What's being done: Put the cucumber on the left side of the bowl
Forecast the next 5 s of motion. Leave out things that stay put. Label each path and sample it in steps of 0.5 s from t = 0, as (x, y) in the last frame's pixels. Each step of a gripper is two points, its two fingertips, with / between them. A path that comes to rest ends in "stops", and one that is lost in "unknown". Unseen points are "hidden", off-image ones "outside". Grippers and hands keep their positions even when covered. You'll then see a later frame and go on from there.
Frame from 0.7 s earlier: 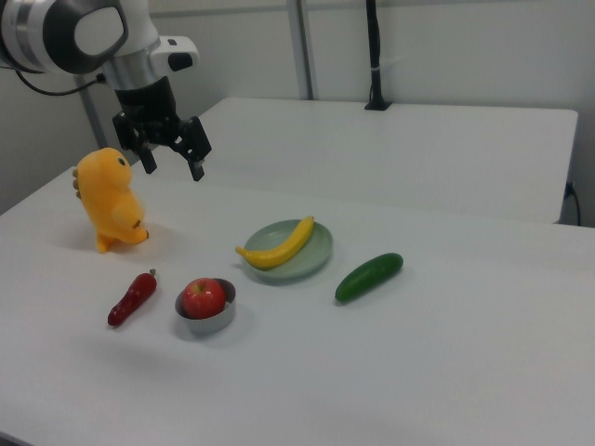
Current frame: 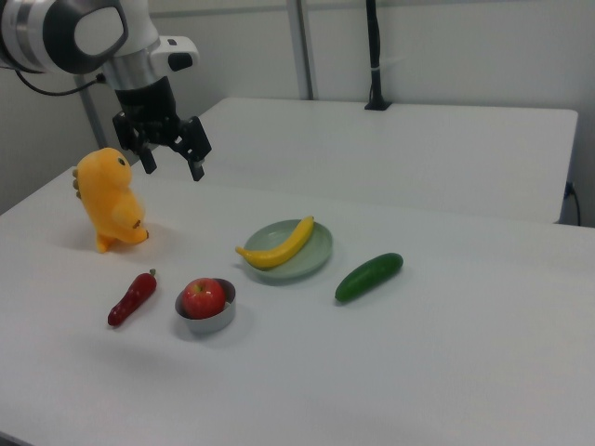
green cucumber: (369, 277) (369, 277) (369, 277) (369, 277) (369, 277) (369, 277) (369, 277) (369, 277) (371, 277) (373, 276) (356, 257)
gripper: (199, 178)/(155, 172) (199, 178)/(155, 172) (199, 181)/(156, 175) (196, 197)/(153, 189) (225, 210)/(183, 200) (297, 220)/(257, 209) (349, 241)/(311, 228) (378, 264)/(342, 251) (388, 281)/(352, 268) (381, 284)/(361, 276) (383, 264)/(363, 256)

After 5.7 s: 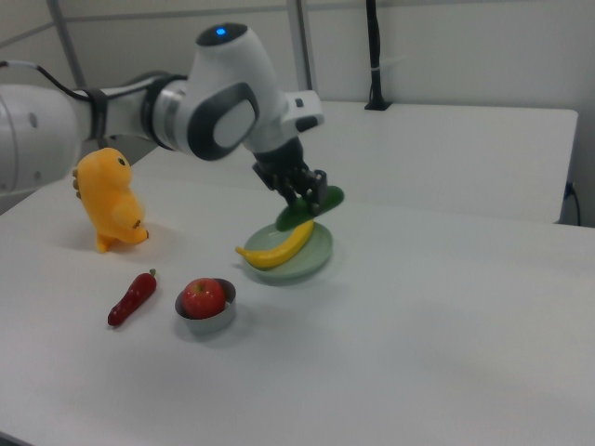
green cucumber: (310, 208) (229, 212) (181, 226) (174, 252) (168, 278) (166, 292) (169, 293) (170, 297) (171, 302) stops
gripper: (317, 211)/(296, 205) (232, 202)/(211, 198) (170, 230)/(148, 228) (157, 260)/(135, 258) (171, 285)/(150, 284) (176, 293)/(156, 291) (179, 293)/(159, 291) (186, 287)/(157, 283) (179, 253)/(147, 248) (159, 200)/(127, 192) (179, 186)/(145, 173)

